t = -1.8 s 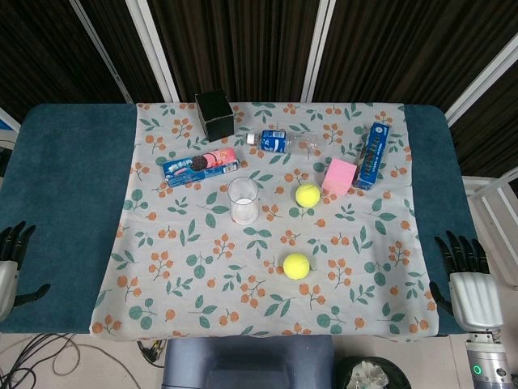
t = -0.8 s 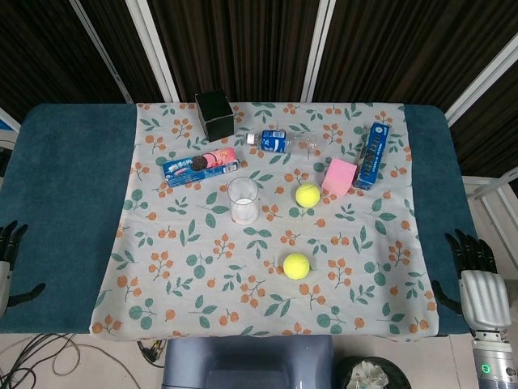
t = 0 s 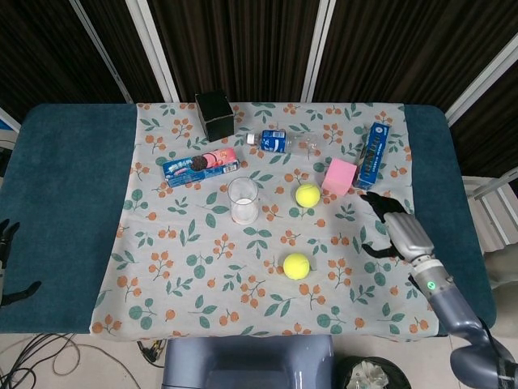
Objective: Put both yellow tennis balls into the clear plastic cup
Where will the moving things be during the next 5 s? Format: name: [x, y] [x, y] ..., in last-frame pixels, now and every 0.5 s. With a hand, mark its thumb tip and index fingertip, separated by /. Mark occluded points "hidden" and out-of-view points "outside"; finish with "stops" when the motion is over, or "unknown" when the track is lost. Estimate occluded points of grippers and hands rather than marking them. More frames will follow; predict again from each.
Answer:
yellow tennis ball: [308, 195] [308, 195] [308, 195] [308, 195] [308, 196] [311, 183] [297, 166] [268, 165] [249, 175] [244, 207] [245, 206]
left robot hand: [40, 283]/[19, 224] [37, 281]/[15, 222] [34, 279]/[9, 220] [31, 279]/[6, 220] [30, 279]/[3, 220] [31, 280]/[5, 221] [32, 280]/[7, 222] [31, 281]/[6, 222] stops
right robot hand: [363, 246]/[361, 196] [330, 226]/[326, 181] [317, 217]/[315, 175] [308, 212]/[305, 177] [304, 210]/[301, 183] [306, 196]/[303, 170] [291, 181]/[288, 152] [262, 181]/[257, 151] [245, 192]/[238, 162] [242, 203]/[231, 161] [281, 216]/[271, 170]

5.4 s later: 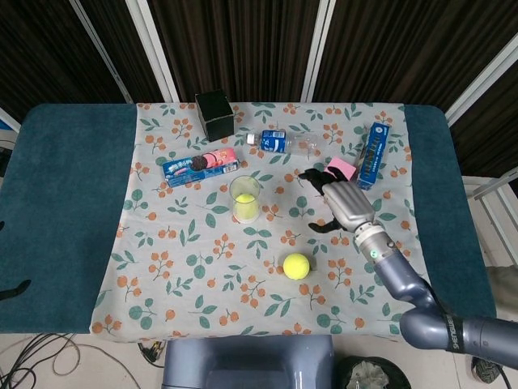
yellow tennis ball: [296, 266] [296, 266] [296, 266] [296, 266] [297, 267] [299, 250] [295, 203] [271, 179] [248, 189] [245, 197] [245, 197]
right robot hand: [310, 225]/[299, 176] [323, 274]/[308, 228] [308, 291]/[290, 248] [297, 291]/[280, 252] [294, 287]/[281, 256] [292, 264]/[285, 241] [287, 217]/[281, 193] [264, 194]/[257, 169] [243, 202]/[234, 170] [261, 202]/[252, 150] [329, 218]/[325, 163]

